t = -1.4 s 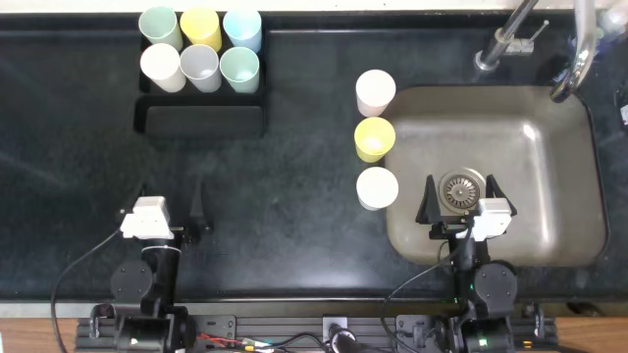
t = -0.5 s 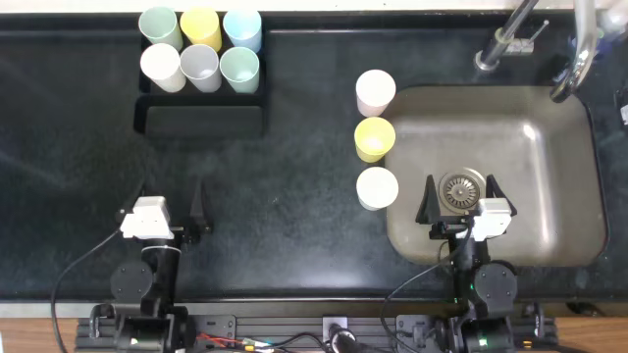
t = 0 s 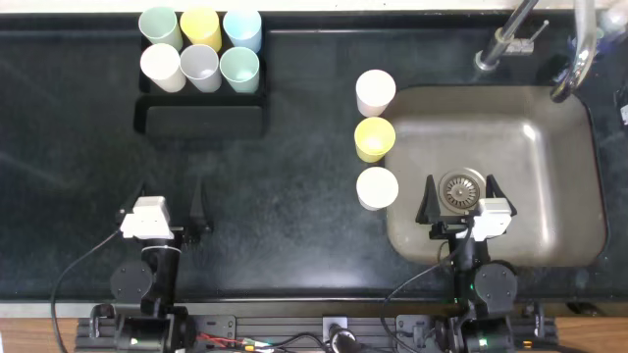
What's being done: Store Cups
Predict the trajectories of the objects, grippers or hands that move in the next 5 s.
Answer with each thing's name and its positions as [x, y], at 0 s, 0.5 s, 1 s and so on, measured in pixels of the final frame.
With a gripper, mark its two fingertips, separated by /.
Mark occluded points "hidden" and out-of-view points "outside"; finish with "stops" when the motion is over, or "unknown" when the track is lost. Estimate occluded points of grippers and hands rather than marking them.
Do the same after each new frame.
pink cup: [375, 92] [375, 92] [375, 92] [375, 92] [375, 92] [375, 92] [375, 92] [372, 90] [327, 54] [137, 85] [144, 106]
robot's left gripper: [145, 183]/[197, 182] [150, 182]/[200, 181] [183, 111]/[236, 124] [289, 84]/[346, 90] [325, 88]/[375, 90] [338, 91]/[381, 93] [342, 85]/[378, 85] [357, 90]/[358, 90] [286, 45]/[288, 45] [120, 95]/[120, 94] [128, 113]/[128, 113]

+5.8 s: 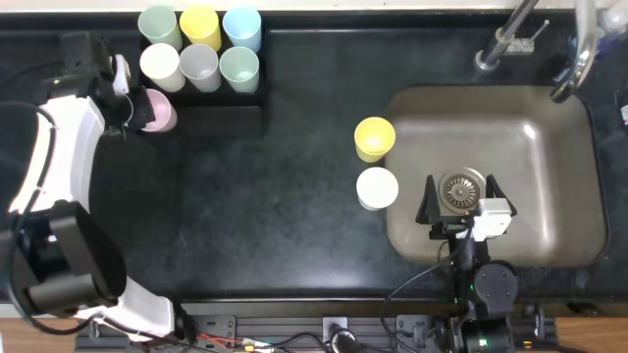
yellow cup: [374, 139] [374, 139] [374, 139] [374, 139] [374, 139] [376, 137] [281, 89] [202, 101] [195, 111] stops
robot's left gripper: [137, 118]/[141, 117] [129, 116]/[146, 111] [168, 84]/[204, 78] [315, 119]/[349, 123] [347, 135]/[373, 139] [360, 137]/[361, 137] [272, 90]/[272, 90] [178, 119]/[178, 118] [190, 131]/[190, 131] [192, 128]/[193, 127] [194, 129]/[195, 127]

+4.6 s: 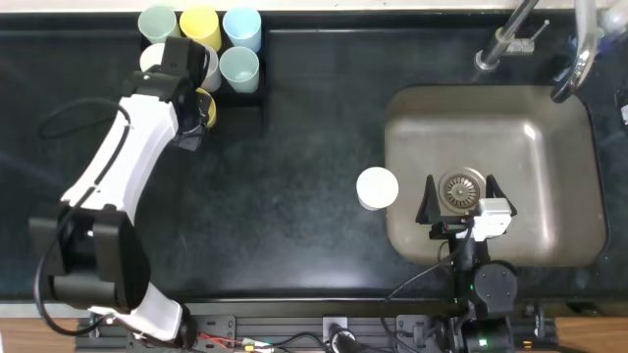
robot's left gripper: [192, 128]/[192, 127] [193, 132]/[196, 123] [158, 109]/[164, 78] [60, 77]/[119, 63] [143, 168]/[197, 175] [168, 176]/[218, 186] stops
robot's right gripper: [434, 178]/[490, 178] [434, 178]/[490, 178] [434, 178]/[490, 178] [434, 178]/[490, 178] [434, 178]/[490, 178] [434, 178]/[490, 178] [434, 178]/[490, 178] [434, 178]/[490, 178] [434, 178]/[490, 178] [438, 169]/[497, 167] [404, 177]/[456, 171]

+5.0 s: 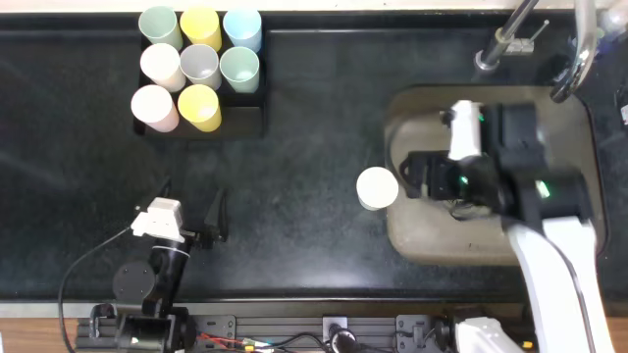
white cup: [377, 188] [379, 189] [381, 190] [374, 184] [329, 153] [284, 122] [248, 98] [247, 104] [245, 107] [241, 107] [238, 107]
robot's right gripper: [404, 177]/[456, 171] [389, 193]/[432, 188] [393, 198]/[417, 193] [403, 189]/[403, 189] [390, 128]/[390, 128] [307, 59]/[307, 59] [275, 99]/[275, 99] [270, 105]/[270, 105] [271, 110]/[271, 110] [268, 111]/[273, 109] [258, 107]/[278, 99]

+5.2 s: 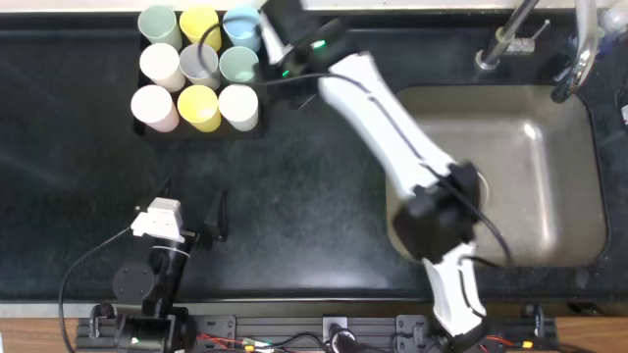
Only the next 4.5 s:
robot's right gripper: [267, 86]/[293, 76] [395, 48]/[451, 36] [422, 134]/[485, 119] [421, 162]/[481, 149] [427, 176]/[484, 169] [423, 181]/[477, 176] stops

